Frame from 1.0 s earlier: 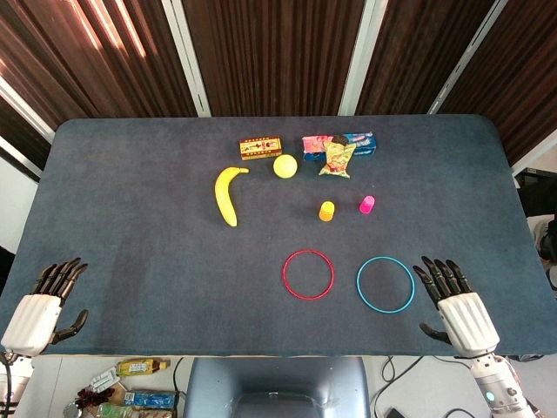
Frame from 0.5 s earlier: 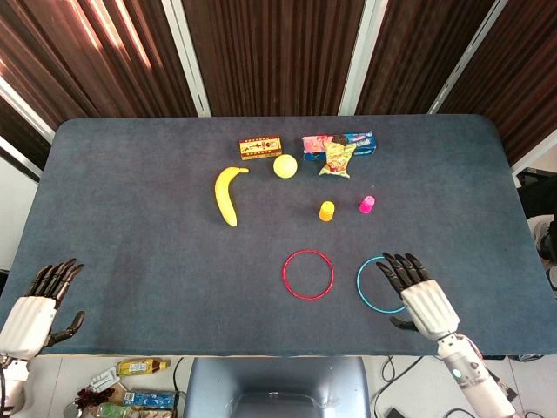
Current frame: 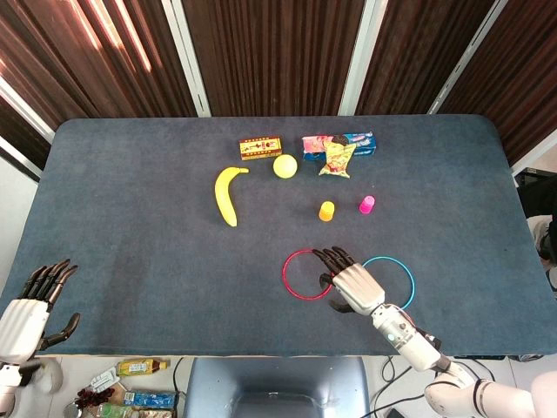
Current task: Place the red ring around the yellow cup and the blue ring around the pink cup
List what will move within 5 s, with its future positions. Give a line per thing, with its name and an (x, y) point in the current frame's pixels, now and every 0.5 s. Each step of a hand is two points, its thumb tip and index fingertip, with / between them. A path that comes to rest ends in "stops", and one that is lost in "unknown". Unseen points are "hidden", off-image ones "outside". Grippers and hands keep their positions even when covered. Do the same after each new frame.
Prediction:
red ring: (308, 274) (308, 274) (307, 273) (304, 275) (299, 274) (294, 265) (290, 250) (318, 204) (331, 198) (334, 213) (332, 218)
right robot hand: (330, 302)/(322, 284) (318, 300)/(313, 291) (317, 297)/(312, 291) (316, 296)/(312, 290) (313, 293)/(310, 287) (310, 284)/(307, 277) (307, 267)/(305, 261) (332, 223)/(329, 218) (342, 217)/(339, 211) (344, 235)/(337, 218) (360, 277)/(347, 252)

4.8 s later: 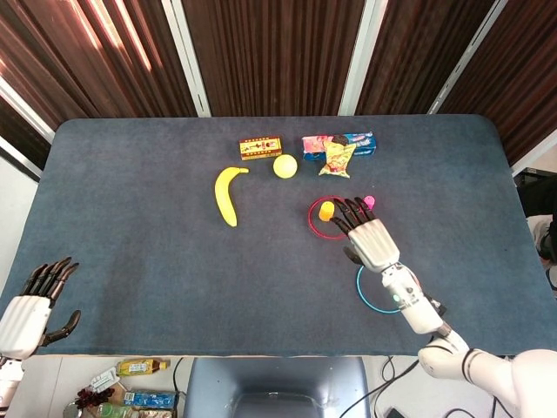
blue ring: (386, 285) (386, 285) (386, 285) (385, 285) (384, 285) (384, 284) (385, 284) (390, 285) (388, 277) (385, 226) (373, 206)
right robot hand: (345, 248)/(332, 219) (382, 320)/(371, 301) (394, 314)/(387, 301) (403, 309)/(400, 301) (401, 309)/(397, 303) (399, 310)/(395, 304) (398, 310)/(394, 304) (399, 312)/(395, 306) (393, 305)/(391, 298) (388, 256)/(386, 248) (380, 234)/(378, 227)

